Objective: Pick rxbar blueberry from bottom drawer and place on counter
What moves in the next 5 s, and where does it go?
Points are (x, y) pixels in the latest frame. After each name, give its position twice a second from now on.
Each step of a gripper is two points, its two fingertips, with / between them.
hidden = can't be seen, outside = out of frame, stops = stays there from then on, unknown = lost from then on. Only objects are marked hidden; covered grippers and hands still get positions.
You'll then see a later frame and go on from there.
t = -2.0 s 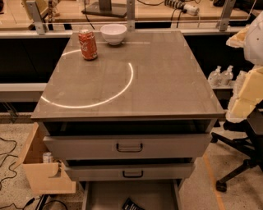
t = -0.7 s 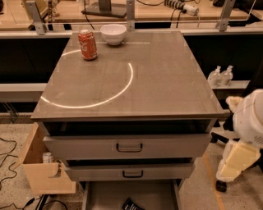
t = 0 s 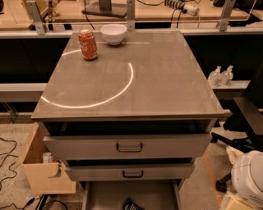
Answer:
robot gripper: (228, 148)/(220, 208) (224, 148)/(214, 208) (203, 153)/(190, 208) (182, 159)/(170, 208) (179, 163)/(163, 208) (178, 167)/(159, 208) (176, 167)/(157, 208) (167, 175)/(149, 208) (158, 185)/(142, 208) (154, 191)/(139, 208) (149, 193)/(135, 208)

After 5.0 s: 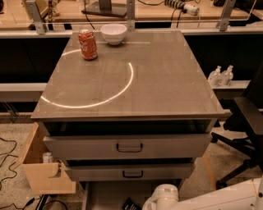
robot gripper: (149, 193)/(135, 208) (147, 193)/(132, 208) (143, 192)/(129, 208) (141, 192)/(127, 208) (140, 192)/(127, 208) (140, 193)/(127, 208) (139, 194)/(127, 208) stops

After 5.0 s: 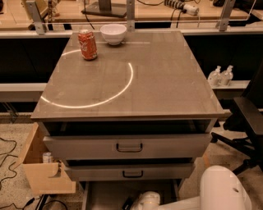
dark blue rxbar blueberry bar: (134, 208) (134, 208) (135, 208) (136, 208) (136, 208) (137, 208) (143, 208) (149, 203) (156, 195) stops
robot gripper: (140, 196)/(128, 208) (138, 197)/(129, 208) (137, 199)/(130, 208) (137, 200)/(130, 208) (135, 201)/(129, 208) (135, 201)/(131, 208) (140, 200)/(135, 208) (146, 194)/(141, 207) (152, 187)/(146, 200) (153, 187)/(146, 200) (153, 188)/(147, 203)

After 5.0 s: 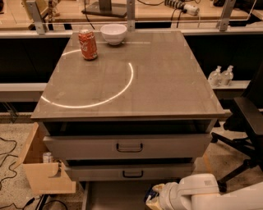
dark blue rxbar blueberry bar: (157, 196) (160, 193) (162, 184) (163, 173) (164, 162) (169, 159) (171, 159) (177, 145) (182, 125) (178, 106) (174, 87)
robot gripper: (153, 188)/(147, 203) (156, 183)/(149, 199) (157, 174)/(151, 190) (158, 162)/(152, 179) (158, 151)/(153, 169) (159, 147)/(157, 168) (160, 148)/(160, 169) (165, 134)/(167, 155) (168, 114)/(173, 137) (163, 96)/(172, 118) (160, 79)/(169, 99)

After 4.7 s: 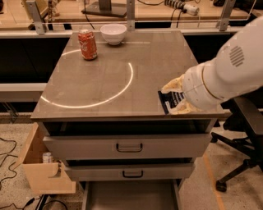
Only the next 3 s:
dark blue rxbar blueberry bar: (177, 99) (173, 80) (172, 68) (174, 62) (176, 62) (172, 67) (165, 81)
robot gripper: (162, 91)/(171, 112) (159, 73)/(168, 92) (159, 62)/(168, 79) (161, 56)/(170, 71) (165, 57)/(173, 72) (162, 57)/(171, 74) (159, 57)/(172, 79)

